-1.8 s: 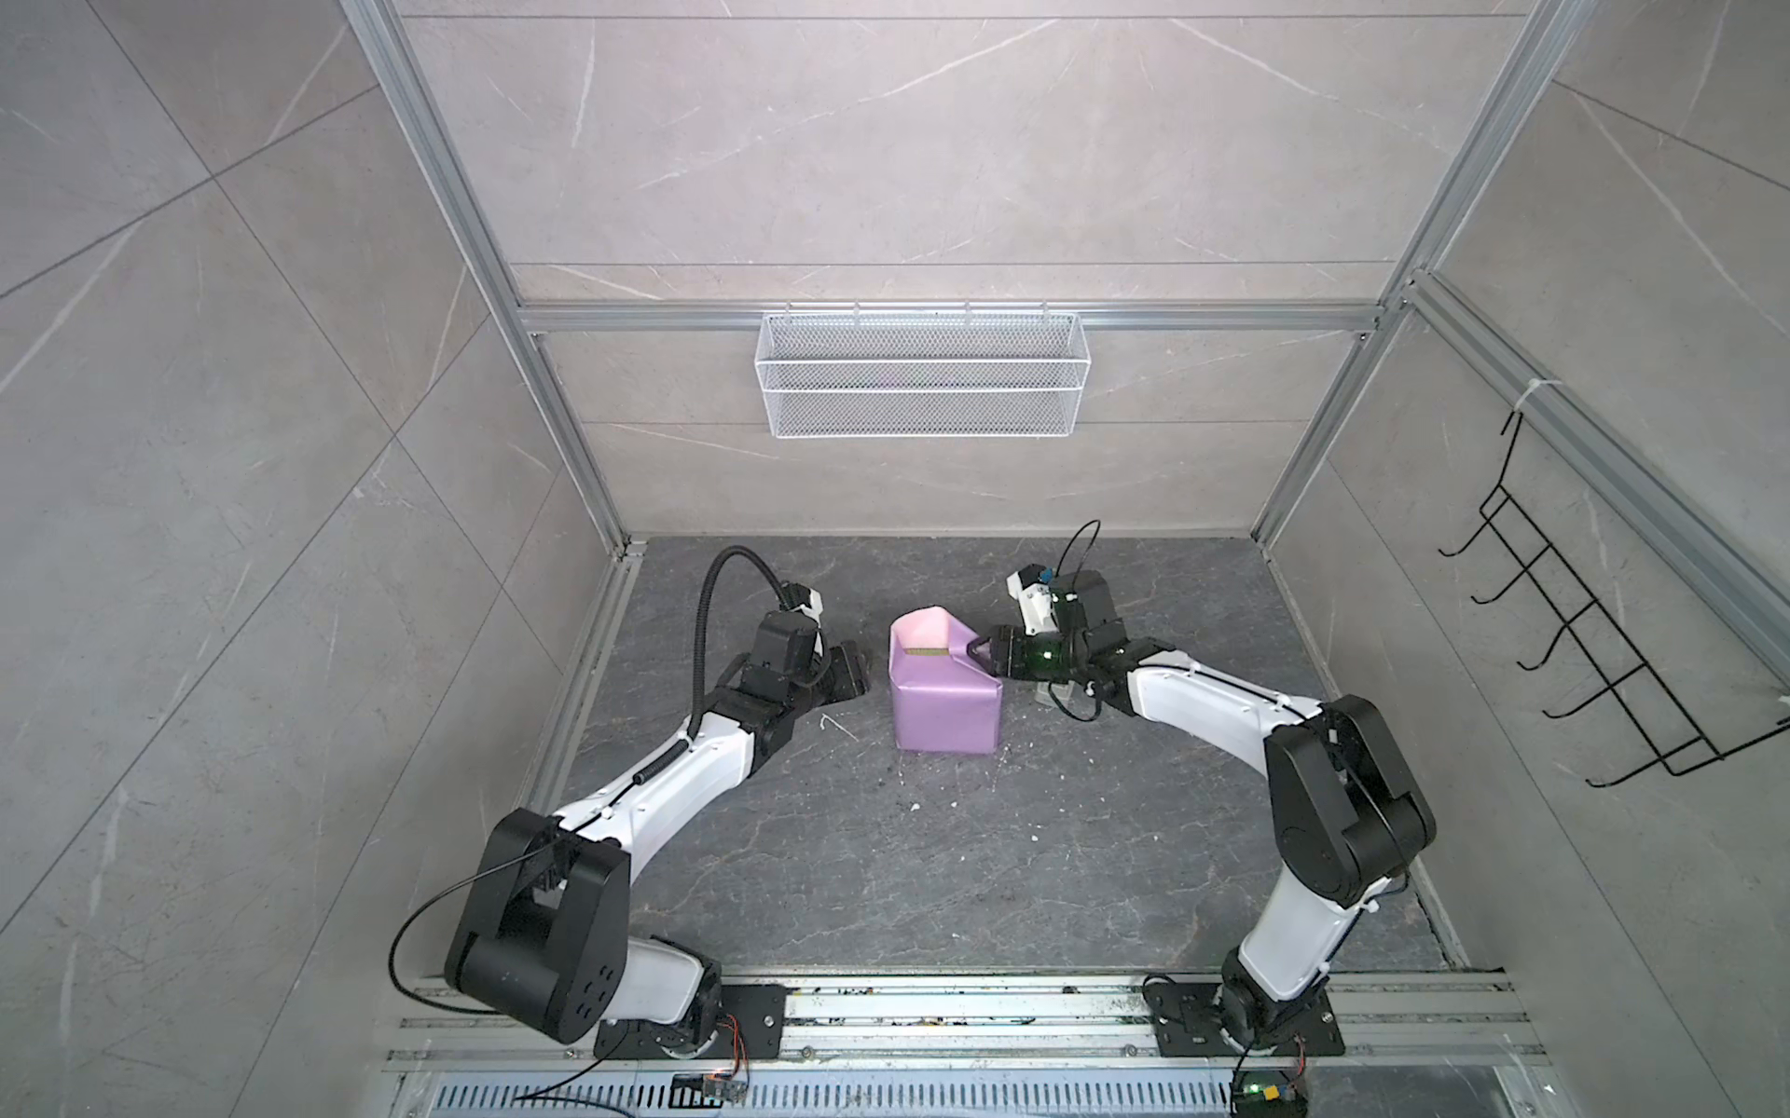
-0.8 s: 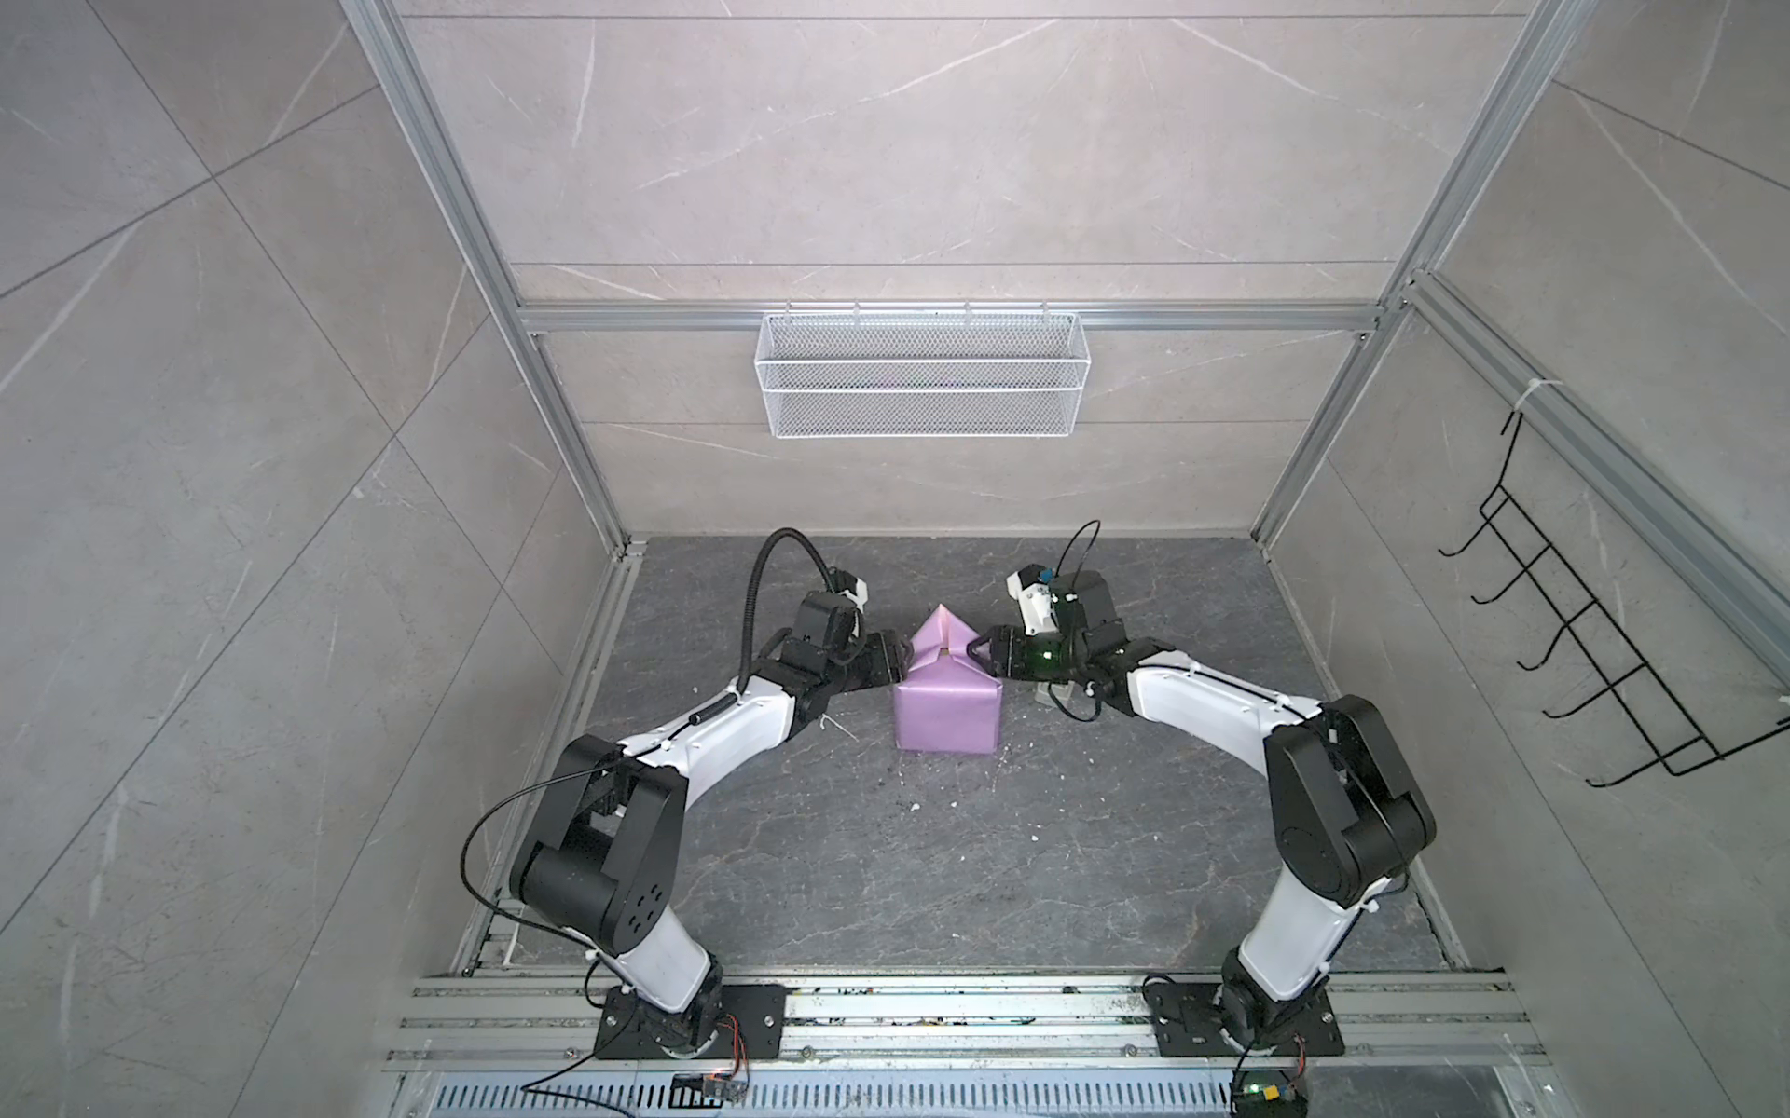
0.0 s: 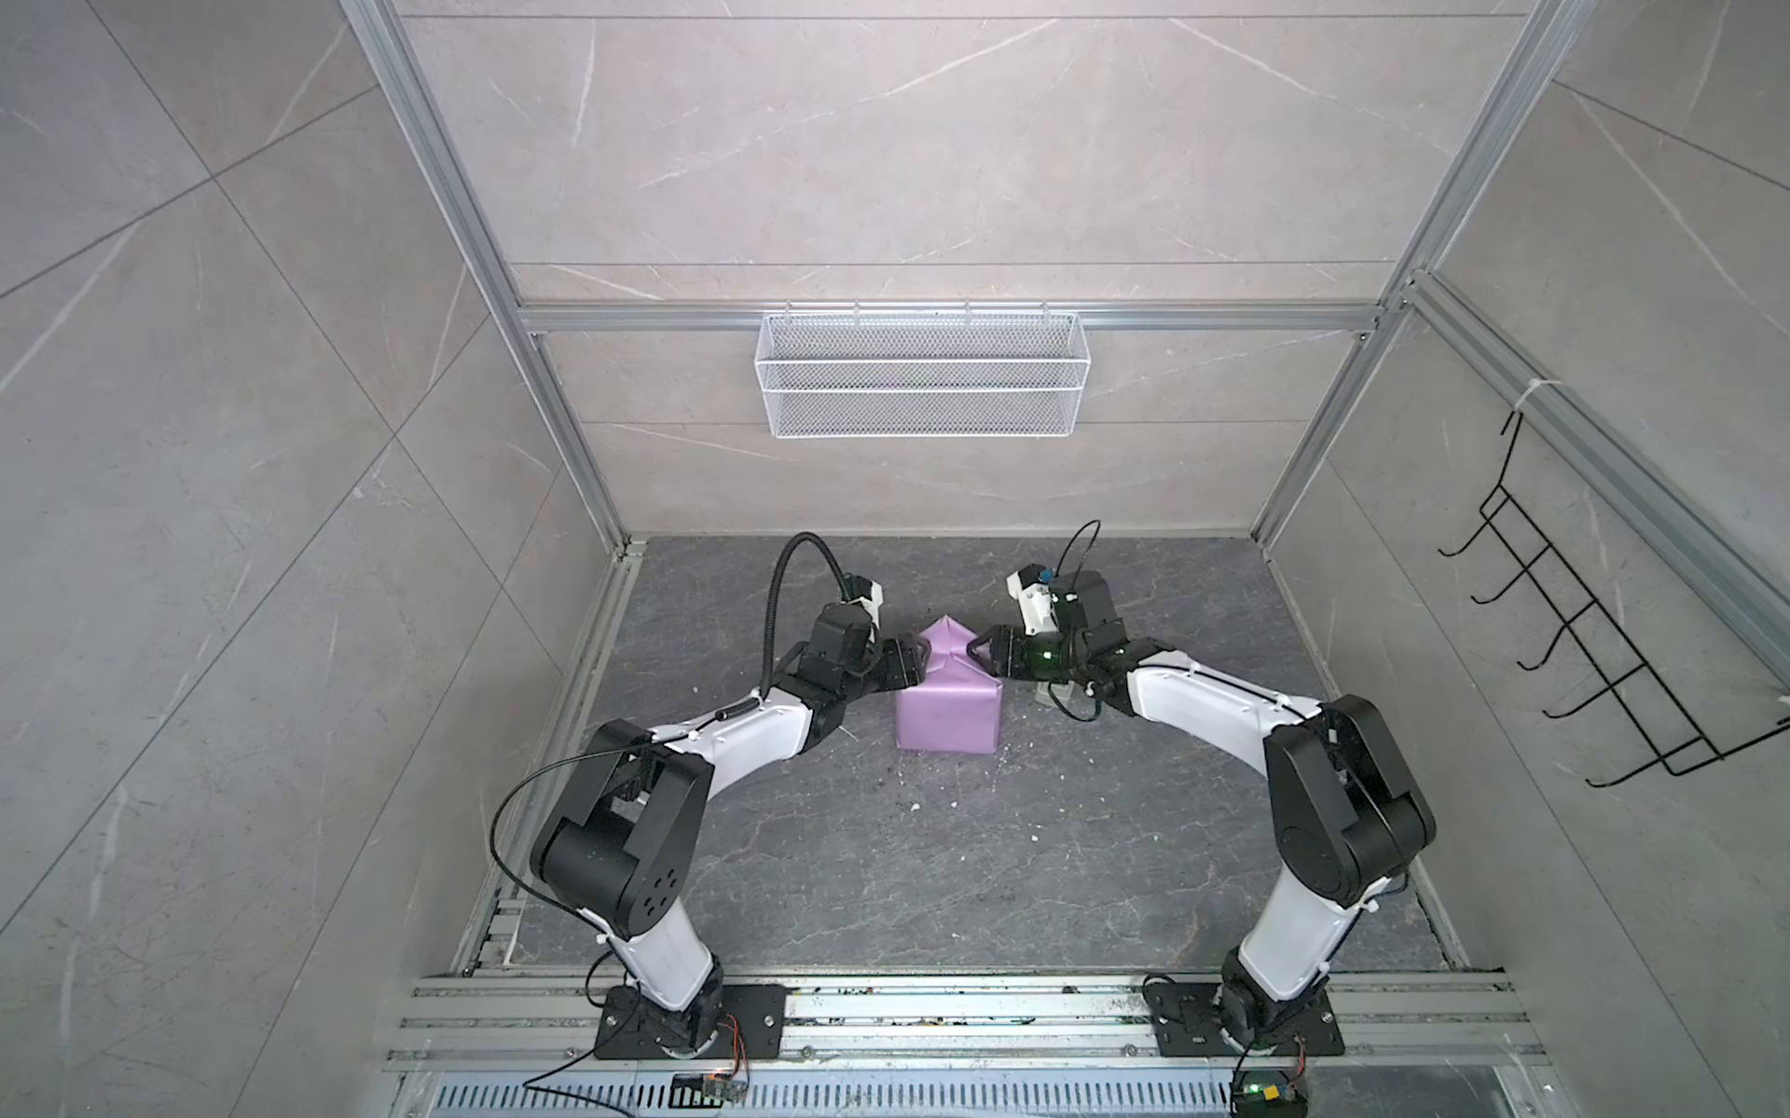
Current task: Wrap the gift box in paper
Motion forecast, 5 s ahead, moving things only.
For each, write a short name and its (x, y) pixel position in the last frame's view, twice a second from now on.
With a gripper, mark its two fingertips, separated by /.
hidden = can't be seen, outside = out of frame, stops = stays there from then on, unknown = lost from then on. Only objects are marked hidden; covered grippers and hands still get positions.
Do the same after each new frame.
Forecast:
robot's left gripper: (895, 648)/(933, 643) (885, 645)/(930, 645) (856, 641)/(899, 643) (861, 670)/(898, 671) (868, 670)/(905, 672) (871, 660)/(910, 662) (881, 656)/(919, 659) (890, 643)/(928, 649) (899, 634)/(933, 646) (923, 634)/(939, 645) (937, 636)/(944, 643)

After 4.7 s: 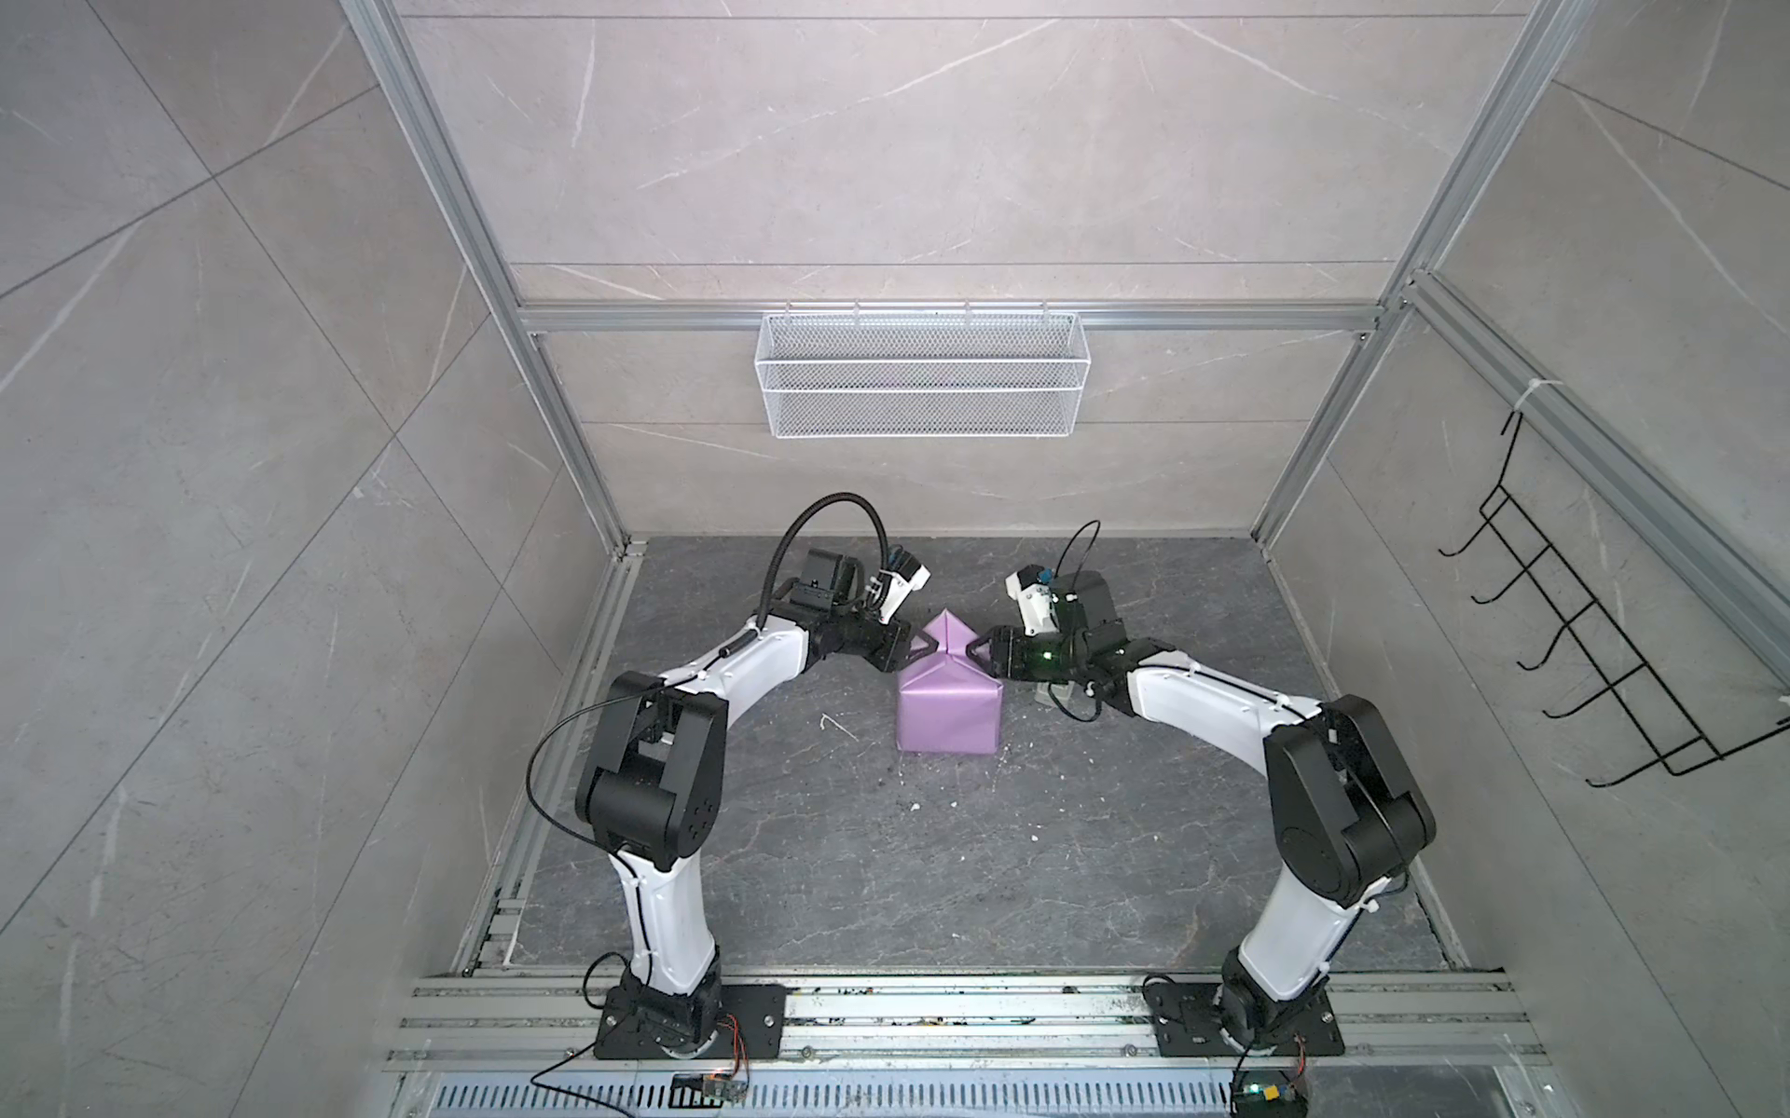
robot's left gripper: (930, 634)/(941, 644) (939, 637)/(943, 642) (940, 640)/(940, 640) (942, 643)/(942, 643) (943, 644)/(943, 644) (943, 645)/(943, 645) (942, 645)/(942, 645) (942, 645)/(942, 645) (940, 638)/(948, 648) (945, 619)/(957, 638) (958, 611)/(965, 623)
robot's right gripper: (967, 652)/(992, 654) (967, 652)/(992, 654) (967, 652)/(992, 654) (967, 654)/(994, 650) (954, 650)/(971, 640) (954, 649)/(960, 644) (954, 647)/(955, 646) (967, 651)/(981, 638) stops

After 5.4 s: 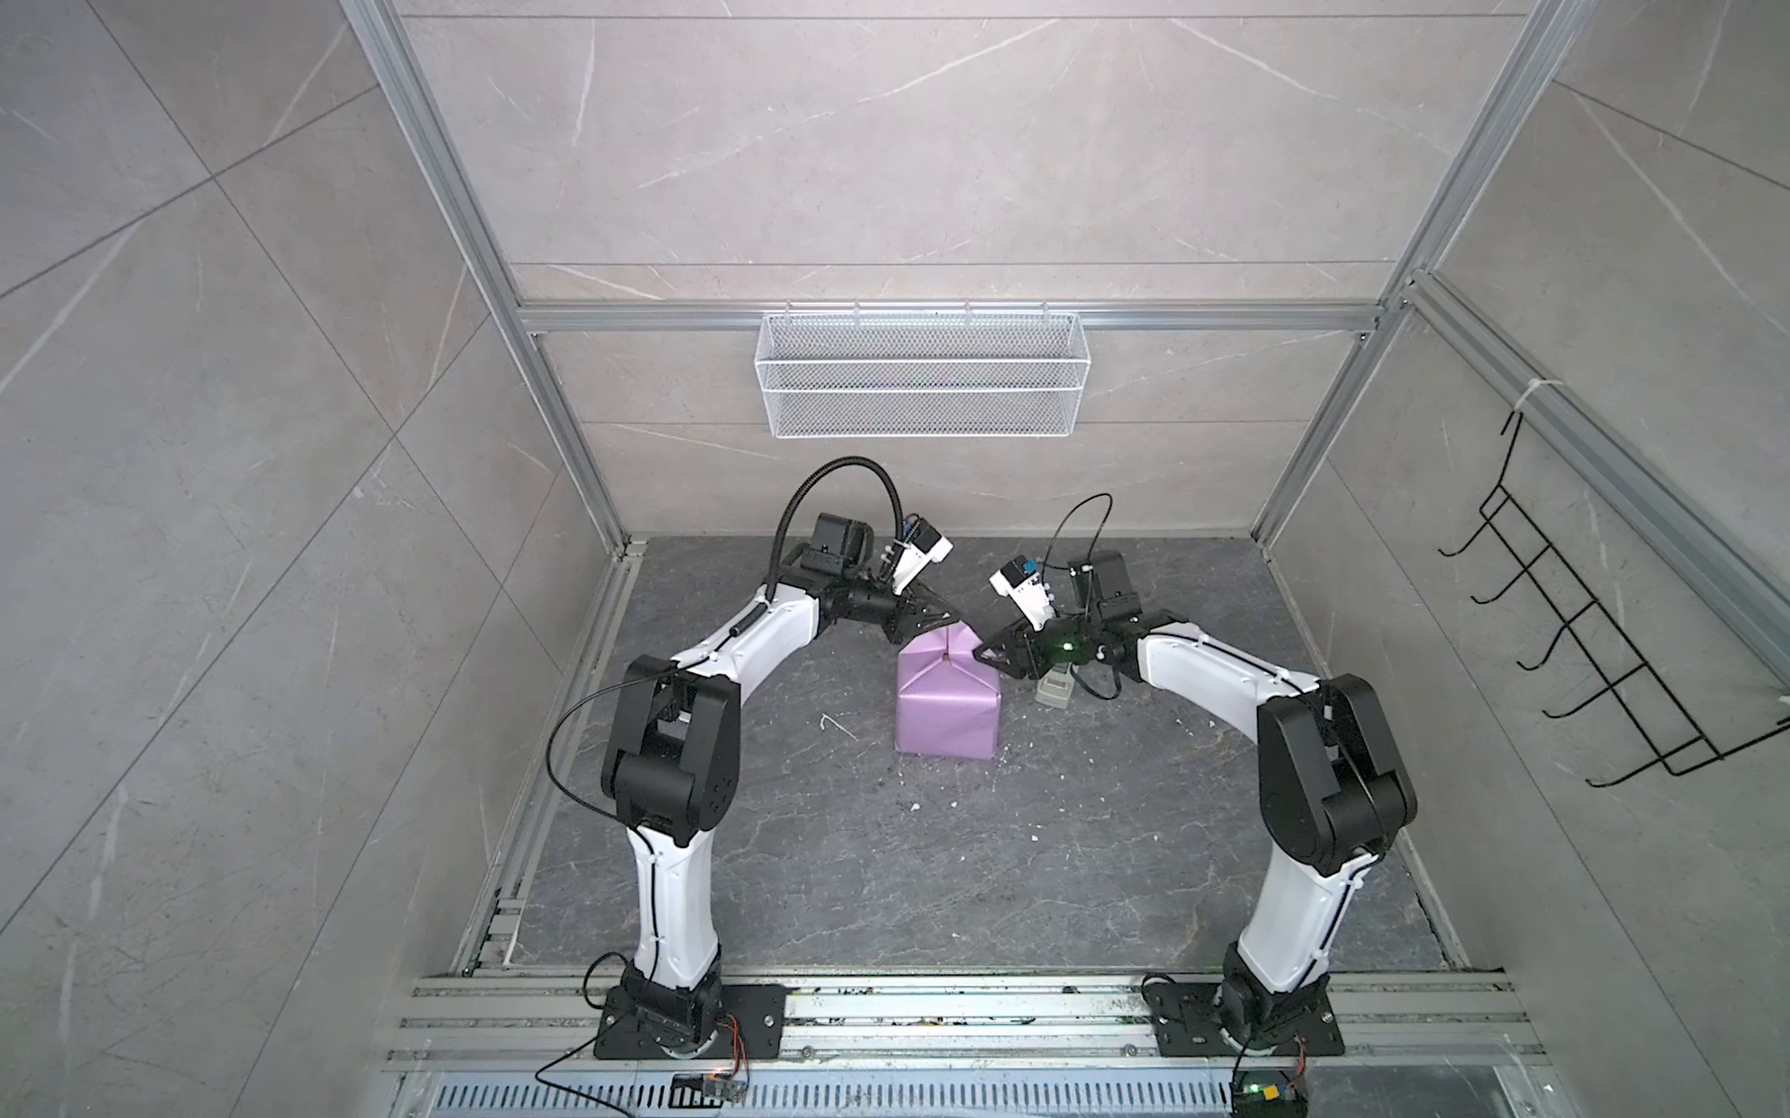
robot's left gripper: (963, 611)/(965, 614) (965, 613)/(965, 613) (964, 618)/(964, 618) (964, 626)/(964, 626) (964, 647)/(964, 647) (960, 653)/(960, 654) (960, 672)/(960, 672) (961, 686)/(961, 686) (959, 697)/(962, 700) (959, 701)/(968, 714) (958, 699)/(971, 719)

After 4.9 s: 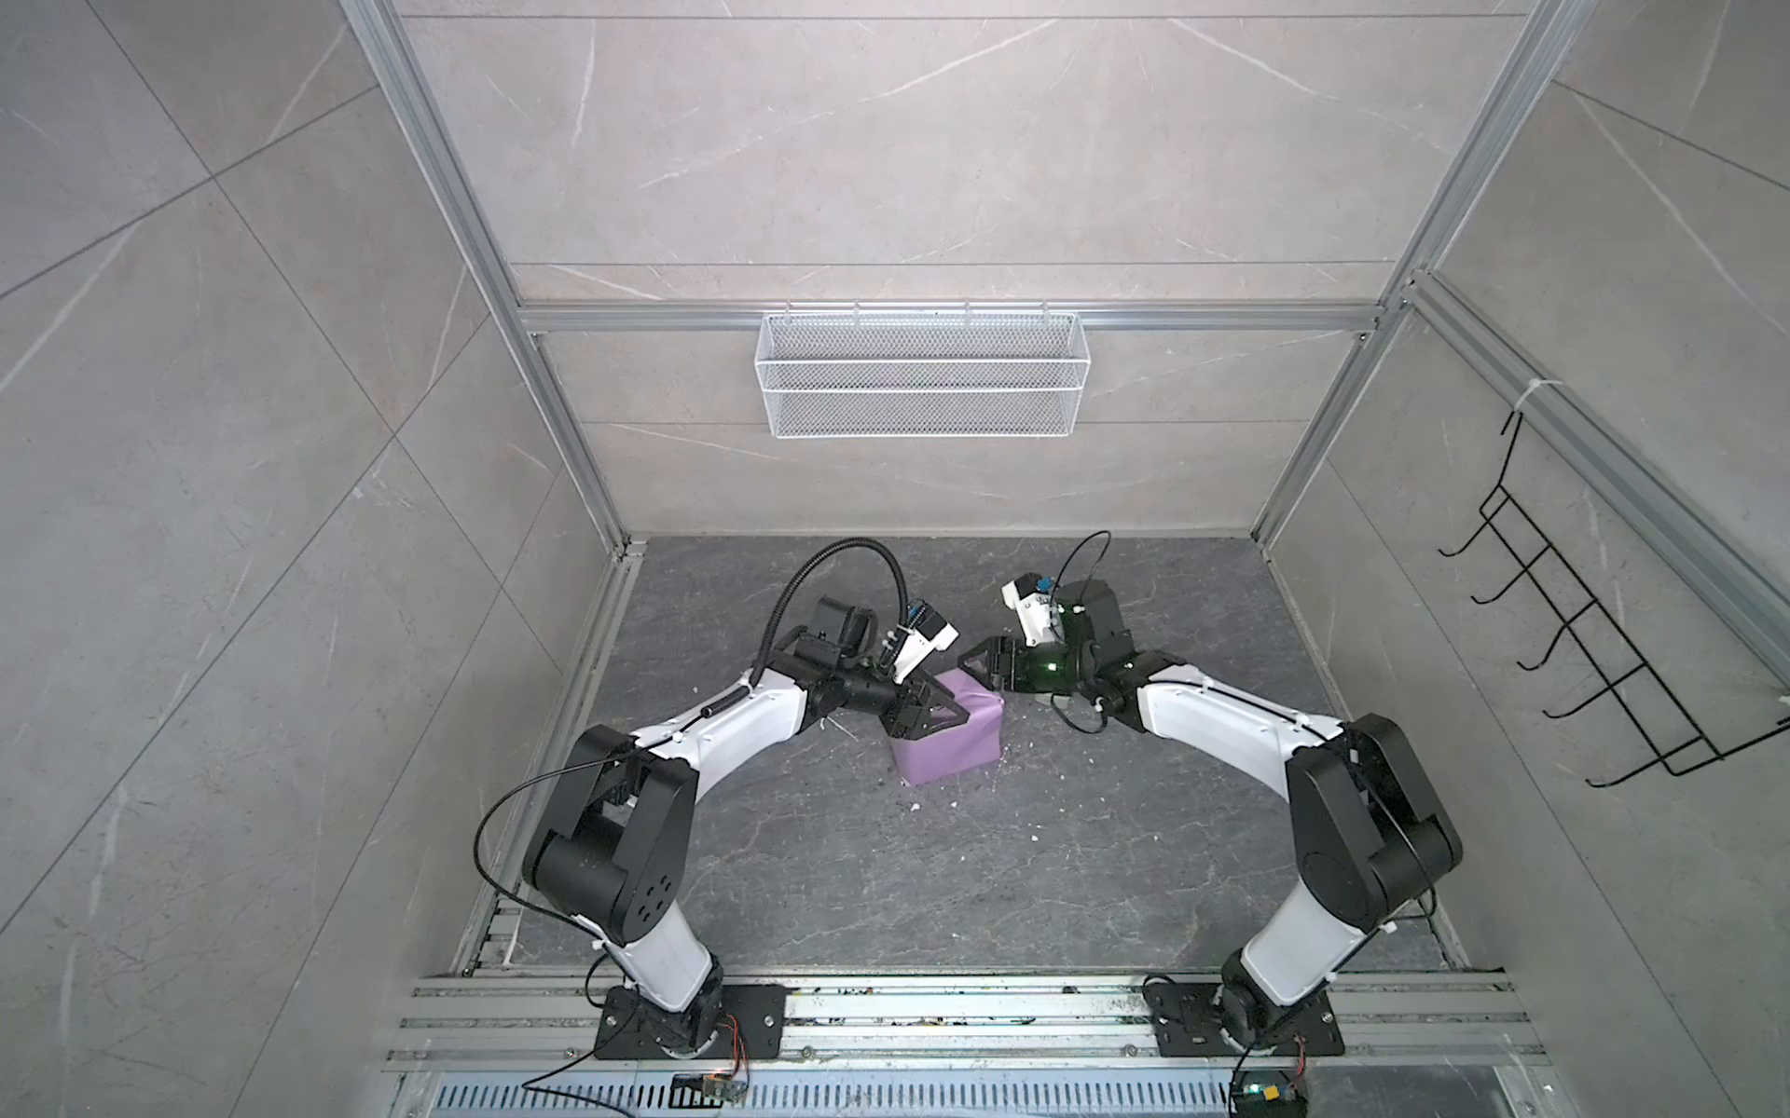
robot's left gripper: (958, 699)/(971, 719) (959, 700)/(972, 722) (928, 666)/(959, 699) (891, 665)/(937, 684) (898, 669)/(941, 688) (899, 669)/(942, 688) (891, 678)/(935, 694) stops
robot's right gripper: (959, 662)/(989, 663) (955, 672)/(985, 674) (957, 673)/(986, 673) (957, 672)/(986, 673) (952, 678)/(992, 678) (946, 695)/(990, 693) (949, 704)/(989, 702) (949, 704)/(989, 701) (986, 680)/(1023, 682) (1063, 653)/(1086, 672) (1058, 659)/(1073, 673)

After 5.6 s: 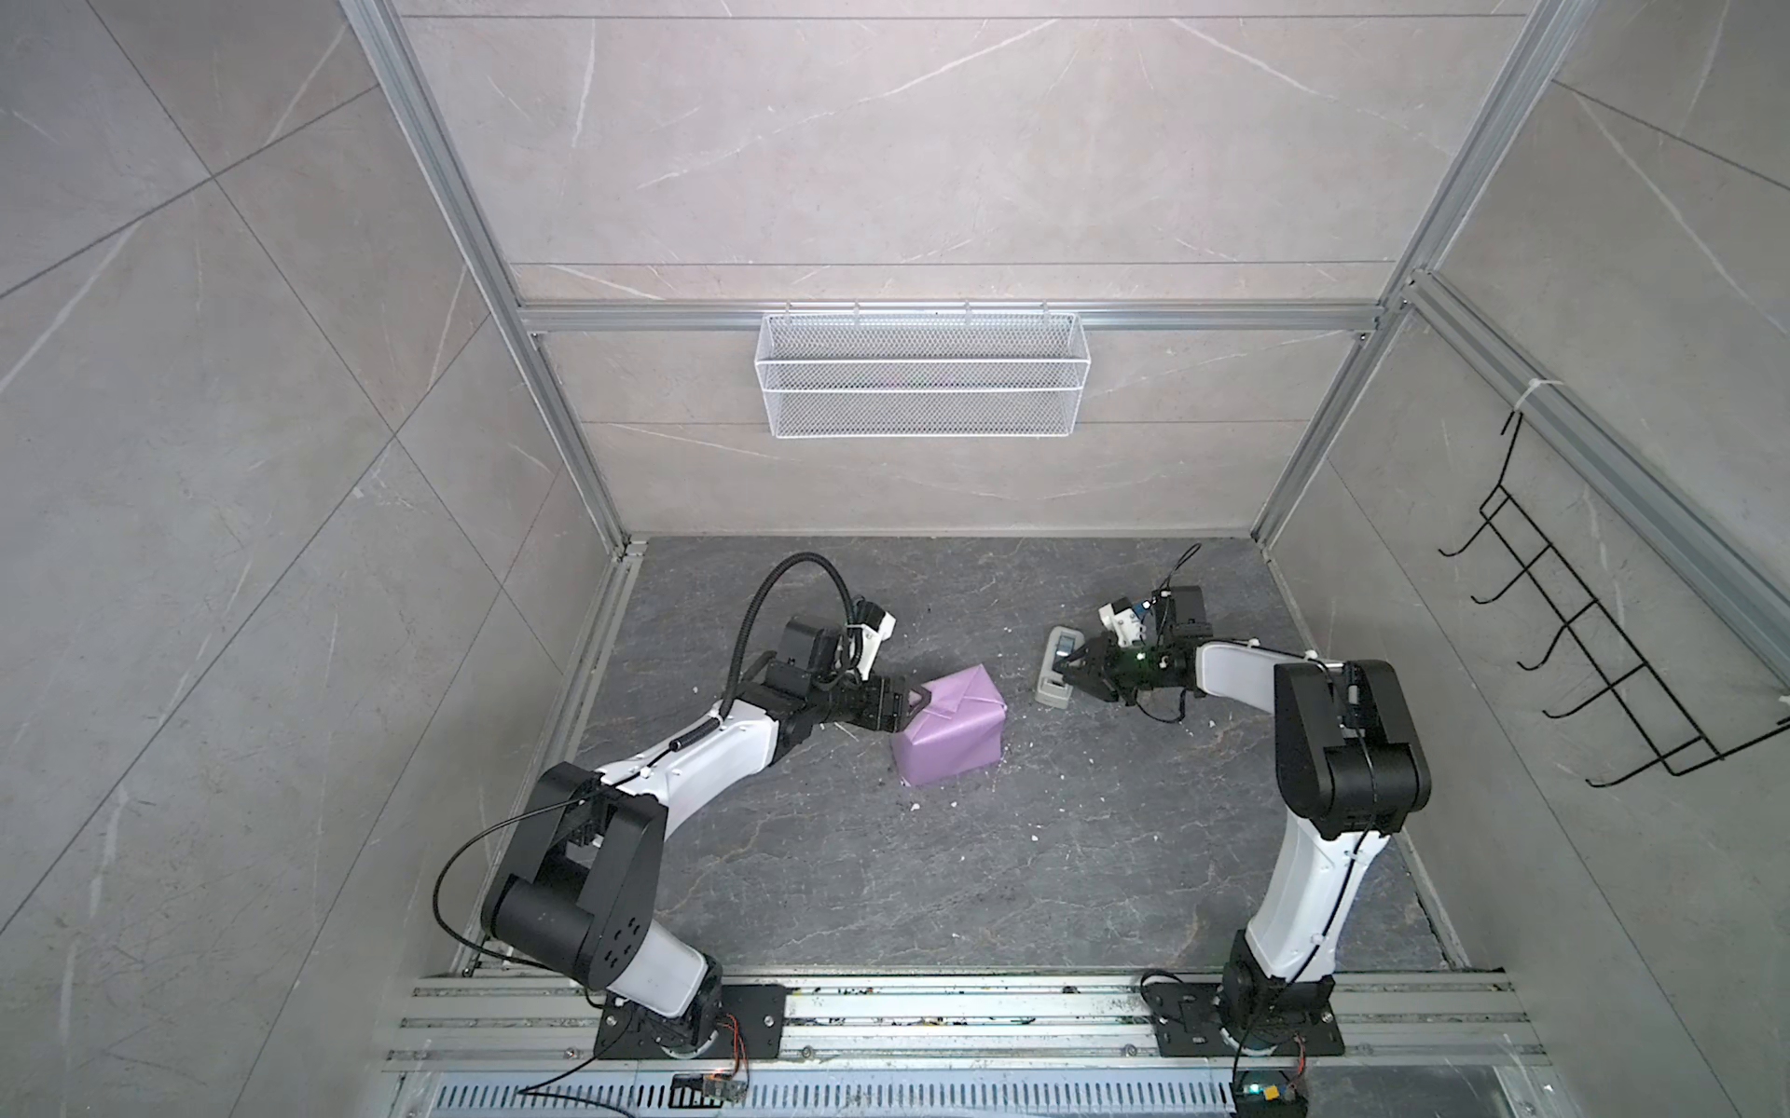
robot's right gripper: (1055, 668)/(1064, 678) (1053, 669)/(1060, 678) (1051, 669)/(1055, 675) (1053, 671)/(1054, 672) (1053, 666)/(1054, 668) (1053, 659)/(1054, 661) (1045, 684)/(1046, 686) (1043, 699)/(1043, 701) (1052, 712)/(1052, 713) (1066, 723)/(1067, 724) (994, 699)/(994, 699)

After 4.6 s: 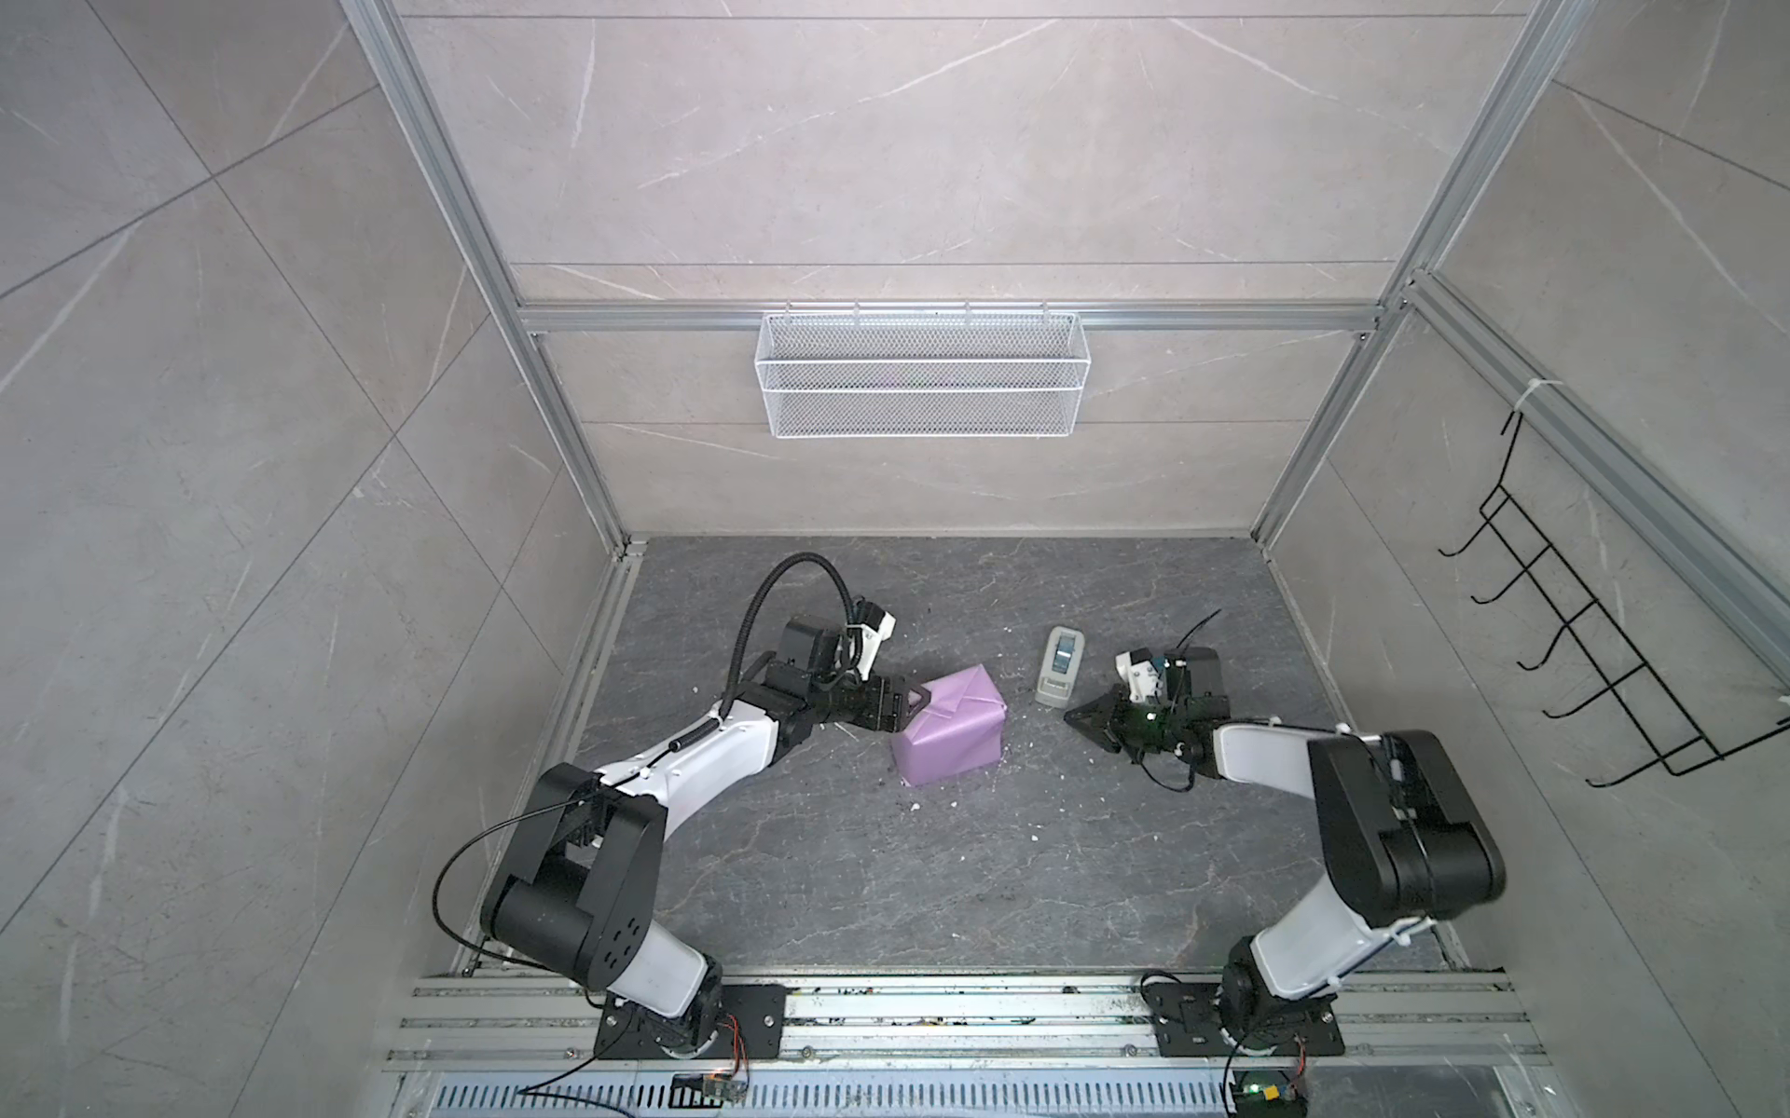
robot's right gripper: (1065, 717)/(1066, 718) (964, 703)/(965, 703) (938, 721)/(939, 721) (940, 718)/(941, 718) (939, 716)/(941, 716) (943, 718)/(945, 718) (945, 716)/(946, 715) (938, 718)/(946, 712) (934, 716)/(946, 707) (938, 710)/(953, 700) (942, 696)/(958, 688)

